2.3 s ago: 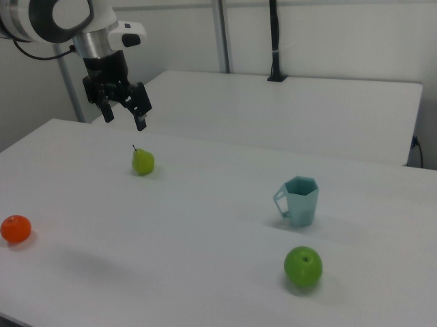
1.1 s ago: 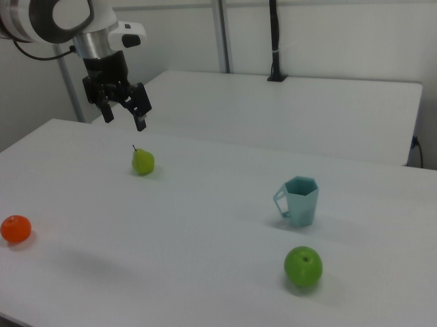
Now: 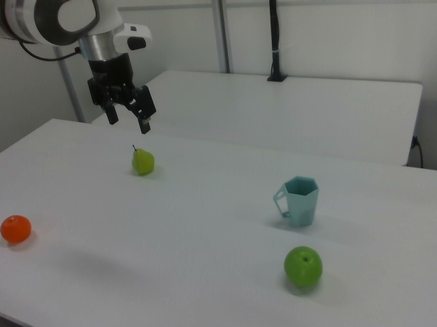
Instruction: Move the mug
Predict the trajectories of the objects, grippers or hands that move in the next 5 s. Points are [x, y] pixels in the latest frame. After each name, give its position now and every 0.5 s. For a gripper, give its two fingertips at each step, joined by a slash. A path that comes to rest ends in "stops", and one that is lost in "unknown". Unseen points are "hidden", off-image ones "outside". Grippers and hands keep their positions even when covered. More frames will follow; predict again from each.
gripper: [146, 132]/[117, 124] [171, 132]/[149, 123] [211, 142]/[199, 128] [248, 162]/[241, 148] [266, 185]/[261, 171] [271, 201]/[266, 186] [278, 211]/[273, 196] [284, 215]/[278, 200] [288, 216]/[283, 204] [288, 215]/[286, 210] [289, 216]/[286, 210]

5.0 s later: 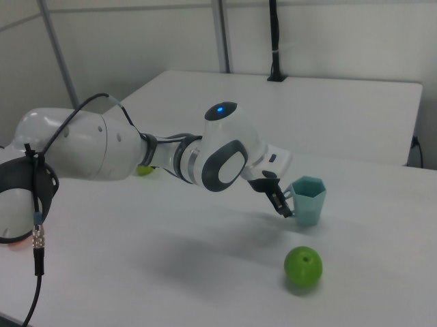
light blue hexagonal mug: [306, 201] [286, 165] [266, 130] [237, 105] [174, 120] [149, 149] [157, 187] [167, 213] [171, 222] stops
gripper: [289, 216]/[286, 210] [292, 206]/[289, 200] [278, 154]/[275, 148] [220, 117]/[216, 112] [155, 125]/[148, 123] [130, 170]/[122, 169] [149, 206]/[141, 205] [162, 234]/[154, 233] [165, 241]/[157, 240] stops

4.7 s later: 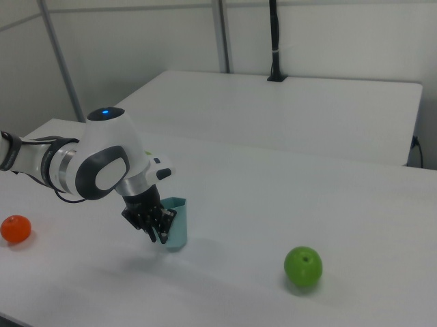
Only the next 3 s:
gripper: [165, 241]/[157, 240] [167, 247]/[151, 245] [172, 247]/[140, 243] [163, 196]/[130, 192] [130, 138]/[102, 129] [137, 124]/[107, 116] [142, 124]/[110, 118]

